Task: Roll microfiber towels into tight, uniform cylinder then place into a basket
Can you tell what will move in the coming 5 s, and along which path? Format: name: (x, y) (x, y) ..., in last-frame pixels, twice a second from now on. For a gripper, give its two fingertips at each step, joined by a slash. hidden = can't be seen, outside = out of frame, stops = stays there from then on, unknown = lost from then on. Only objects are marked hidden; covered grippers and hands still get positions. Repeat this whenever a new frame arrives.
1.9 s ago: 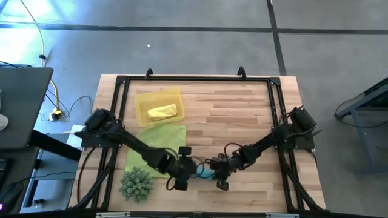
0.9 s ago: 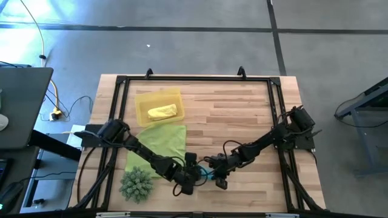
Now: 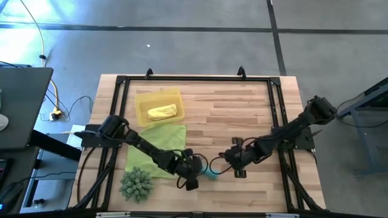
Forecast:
rolled teal towel: (206, 170) (197, 136) (184, 122) (171, 109) (161, 100) stops
green microfiber towel: (157, 151) (157, 151) (157, 151) (157, 151) (157, 151) (157, 151) (157, 151) (157, 151) (157, 151) (175, 155) (189, 159)
robot's left gripper: (199, 171)/(199, 172) (191, 135)/(191, 135) (160, 103)/(160, 103) (155, 96)/(155, 96) (156, 99)/(157, 100) (156, 101)/(159, 104) (159, 100)/(163, 105) (171, 132)/(175, 138) (175, 153)/(178, 160) (202, 160)/(204, 168) (220, 167)/(222, 175)
robot's right gripper: (228, 163)/(228, 157) (237, 151)/(237, 144) (241, 130)/(243, 124) (241, 123)/(244, 117) (241, 119)/(244, 114) (241, 120)/(244, 114) (241, 122)/(244, 116) (243, 131)/(245, 125) (243, 136)/(244, 131) stops

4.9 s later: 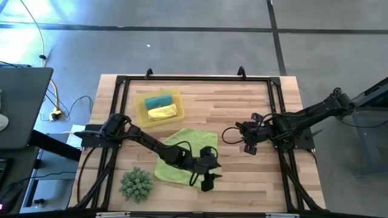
green microfiber towel: (189, 159) (189, 159) (192, 158) (207, 156) (213, 157) (213, 157) (213, 157) (213, 157) (210, 165) (209, 173) (209, 176)
robot's left gripper: (221, 167)/(222, 176) (190, 161)/(196, 166) (175, 158)/(183, 161) (201, 152)/(204, 159) (214, 159)/(215, 167) (209, 177)/(213, 185) (207, 187)/(211, 195) (206, 191)/(210, 199) (200, 193)/(204, 201) (188, 172)/(192, 179) (190, 186)/(194, 194)
robot's right gripper: (241, 137)/(243, 131) (241, 137)/(242, 131) (241, 137)/(242, 131) (240, 137)/(242, 131) (239, 137)/(240, 131) (233, 137)/(234, 131) (238, 134)/(237, 128) (237, 139)/(236, 133) (240, 151)/(239, 146) (236, 183)/(234, 177) (220, 159)/(218, 153)

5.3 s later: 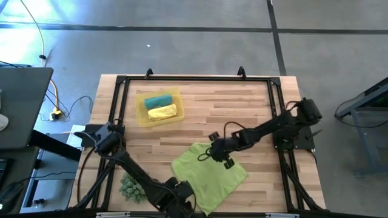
green microfiber towel: (209, 176) (206, 164) (213, 148) (213, 148) (213, 148) (213, 148) (213, 148) (213, 149) (213, 147) (214, 139) (219, 116)
robot's left gripper: (186, 195)/(191, 203) (187, 193)/(192, 201) (194, 182)/(196, 191) (190, 169)/(188, 178) (189, 167)/(186, 175) (189, 170)/(186, 178) (188, 175)/(187, 180) (188, 177)/(188, 178) (191, 180)/(191, 180) (191, 153)/(191, 153) (195, 111)/(195, 111)
robot's right gripper: (212, 157)/(209, 151) (210, 143)/(209, 138) (219, 134)/(219, 129) (232, 155)/(231, 149) (237, 169)/(235, 163) (243, 175)/(239, 169) (240, 177)/(236, 170) (239, 174)/(238, 169) (238, 172)/(238, 171) (238, 143)/(238, 143) (243, 103)/(243, 103)

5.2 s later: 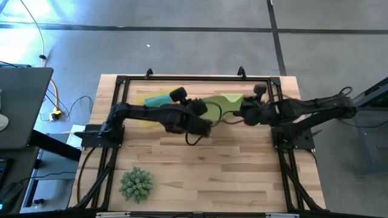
green microfiber towel: (221, 108) (223, 124) (225, 105) (215, 114) (214, 131) (214, 148) (214, 146) (215, 143) stops
robot's left gripper: (194, 101)/(194, 101) (194, 106)/(194, 106) (191, 90)/(191, 90) (191, 125)/(191, 125) (196, 166)/(196, 166) (193, 165)/(193, 165) (194, 147)/(194, 147) (193, 137)/(193, 137) (194, 132)/(194, 132) (194, 132)/(194, 132) (193, 135)/(193, 135)
robot's right gripper: (244, 95)/(244, 95) (241, 110)/(241, 110) (242, 88)/(242, 88) (242, 118)/(242, 118) (238, 159)/(238, 159) (238, 163)/(238, 163) (235, 143)/(235, 143) (234, 134)/(234, 134) (233, 130)/(233, 130) (234, 130)/(234, 128) (234, 139)/(236, 133)

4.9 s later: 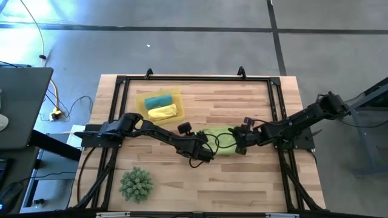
green microfiber towel: (215, 140) (215, 140) (215, 142) (216, 147) (216, 151) stops
robot's left gripper: (193, 135)/(193, 135) (191, 135)/(192, 137) (189, 137)/(191, 142) (196, 150)/(198, 155) (215, 171)/(217, 176) (204, 158)/(204, 163) (202, 167)/(202, 173) (210, 174)/(211, 180) (205, 178)/(202, 182) (202, 171)/(198, 175) (205, 177)/(201, 180)
robot's right gripper: (233, 137)/(235, 131) (231, 145)/(233, 139) (232, 152)/(235, 146) (234, 150)/(237, 146) (232, 136)/(235, 130) (226, 150)/(229, 145) (227, 144)/(231, 140) (230, 145)/(232, 138) (242, 170)/(239, 164) (234, 177)/(231, 172) (232, 178)/(228, 173)

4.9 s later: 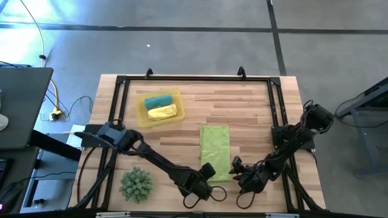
green microfiber towel: (215, 153) (215, 153) (215, 154) (213, 155) (212, 157) (211, 160) stops
robot's left gripper: (204, 177)/(200, 180) (206, 179)/(203, 183) (203, 183)/(203, 183) (203, 186)/(203, 186) (202, 188)/(202, 188) (207, 190)/(207, 190) (203, 180)/(203, 180) (207, 189)/(207, 189) (206, 184)/(206, 184) (205, 186)/(206, 187) (207, 192)/(207, 192)
robot's right gripper: (232, 178)/(229, 173) (230, 178)/(227, 174) (230, 177)/(229, 177) (232, 176)/(232, 176) (232, 177)/(232, 177) (232, 178)/(232, 178) (229, 169)/(229, 169) (231, 177)/(231, 177) (228, 173)/(228, 173) (229, 172)/(229, 172) (231, 181)/(230, 178)

